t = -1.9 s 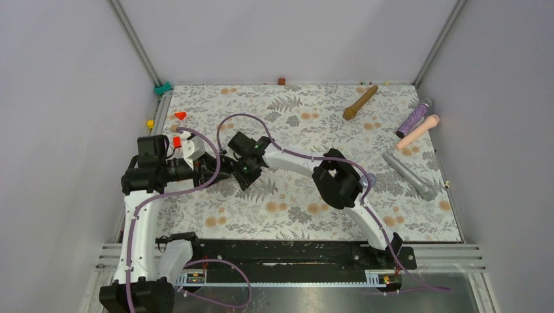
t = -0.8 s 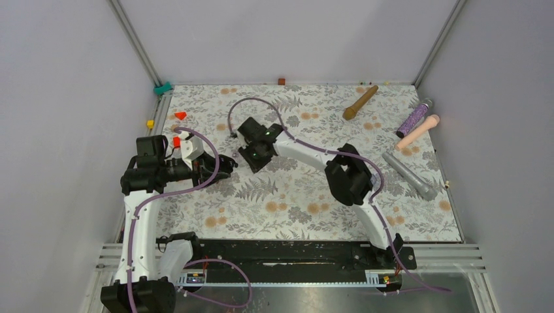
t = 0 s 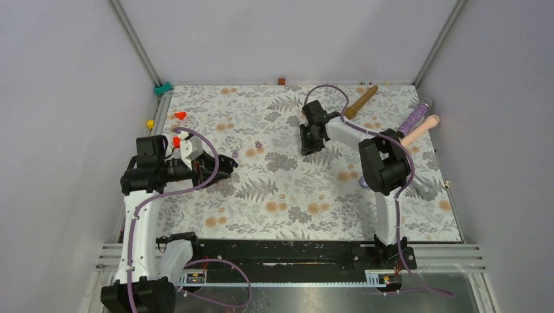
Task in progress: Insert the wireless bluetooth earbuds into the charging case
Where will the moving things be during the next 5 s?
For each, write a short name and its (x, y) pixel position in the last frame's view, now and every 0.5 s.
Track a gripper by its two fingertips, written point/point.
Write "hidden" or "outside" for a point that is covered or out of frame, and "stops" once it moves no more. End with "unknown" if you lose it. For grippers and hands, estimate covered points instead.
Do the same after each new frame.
robot's right gripper: (303, 153)/(308, 153) (300, 153)/(310, 153) (309, 139)/(315, 138) (312, 151)/(316, 150) (309, 153)/(312, 152) (305, 155)/(308, 154) (304, 157)/(307, 157) (304, 157)/(306, 157) (304, 153)/(307, 153) stops

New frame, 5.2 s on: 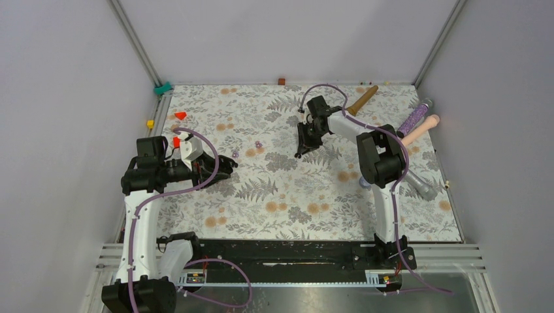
black charging case: (226, 164) (226, 164) (226, 164) (227, 164) (240, 165) (254, 162) (261, 158) (262, 157) (264, 158) (266, 160) (269, 162)
black earbud: (298, 156) (296, 160) (293, 158) (293, 139) (294, 136) (295, 138) (294, 150) (287, 159) (283, 162) (279, 167) (278, 168)
robot's left gripper: (229, 168)/(230, 174) (229, 168)/(230, 174) (229, 168)/(230, 174) (229, 168)/(231, 174) (235, 170)/(236, 176) (260, 168)/(259, 174) (265, 162)/(265, 168) (266, 163)/(266, 169) (267, 164)/(267, 170) (270, 166)/(270, 171) (272, 169)/(271, 174)
robot's right gripper: (298, 153)/(302, 153) (296, 159)/(298, 159) (293, 163)/(294, 163) (295, 138)/(295, 138) (297, 129)/(298, 128) (298, 139)/(298, 138) (297, 151)/(298, 150) (290, 161)/(290, 159) (286, 164)/(287, 163) (282, 168)/(282, 167) (281, 169)/(281, 168)

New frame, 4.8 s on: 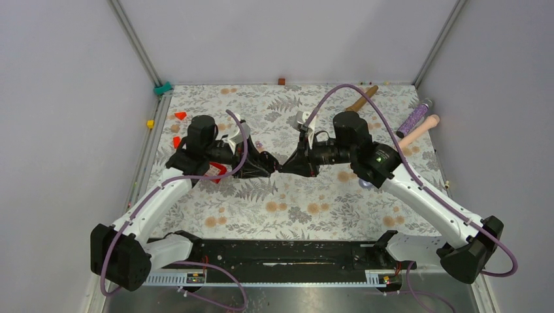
robot's right gripper: (282, 169)/(282, 167) (279, 170)/(280, 168) (278, 170)/(279, 168) (278, 170)/(278, 169) (278, 170)/(278, 169) (276, 171)/(277, 170) (275, 172)/(276, 170) (275, 172)/(276, 169) (273, 172)/(275, 167) (276, 175)/(280, 164) (278, 156)/(292, 134)

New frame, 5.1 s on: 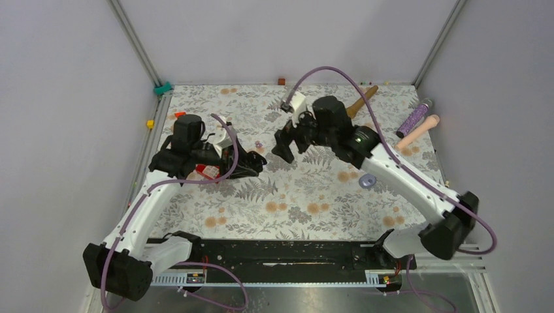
black charging case: (255, 161) (239, 159) (231, 158) (230, 157) stops
robot's left gripper: (260, 166)/(259, 172) (241, 161)/(241, 168) (238, 160)/(239, 167) (237, 160)/(238, 167) (236, 160)/(236, 166) (235, 159)/(236, 166) (235, 159)/(236, 166) (234, 159)/(235, 166) (234, 159)/(235, 166) (233, 160)/(234, 167) (233, 163)/(234, 170)
robot's right gripper: (273, 150)/(288, 130) (242, 148)/(256, 139) (232, 167)/(244, 163) (232, 168)/(243, 163) (232, 168)/(240, 164) (231, 169)/(237, 165) (233, 168)/(236, 166) (237, 164)/(240, 162) (286, 148)/(289, 147) (304, 153)/(308, 152) (302, 160)/(306, 160)

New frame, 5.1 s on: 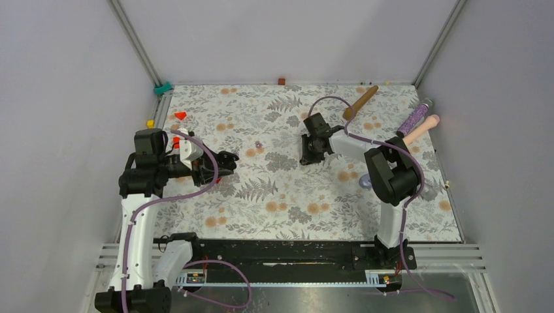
robot's right gripper: (303, 163)/(306, 163) (301, 165)/(308, 166) (300, 163)/(308, 164) (308, 159)/(313, 160) (307, 161)/(310, 161) (307, 162)/(310, 163) (306, 163)/(309, 164) (302, 165)/(305, 165) (301, 165)/(302, 165) (300, 157)/(301, 157) (304, 148)/(304, 149)

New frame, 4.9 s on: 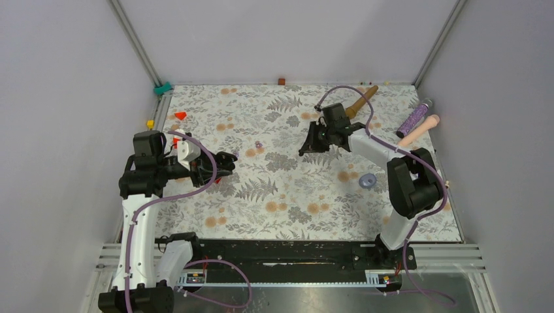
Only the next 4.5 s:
black charging case: (225, 161) (226, 162) (227, 161) (227, 161) (239, 164) (248, 166) (249, 166) (253, 168) stops
black earbud: (301, 153) (304, 145) (304, 125) (296, 119) (286, 132) (277, 152) (269, 160) (264, 164) (261, 165) (258, 166)
robot's left gripper: (231, 163)/(232, 170) (232, 164)/(233, 171) (232, 164)/(233, 171) (233, 164)/(234, 171) (247, 170)/(246, 176) (252, 172)/(252, 178) (253, 172)/(253, 177) (257, 174)/(256, 179) stops
robot's right gripper: (302, 150)/(303, 150) (305, 143)/(306, 143) (305, 124)/(306, 124) (300, 113)/(300, 113) (286, 130)/(286, 130) (277, 150)/(278, 149) (269, 157)/(269, 156) (265, 160)/(265, 159) (261, 161)/(261, 160) (256, 163)/(257, 162)

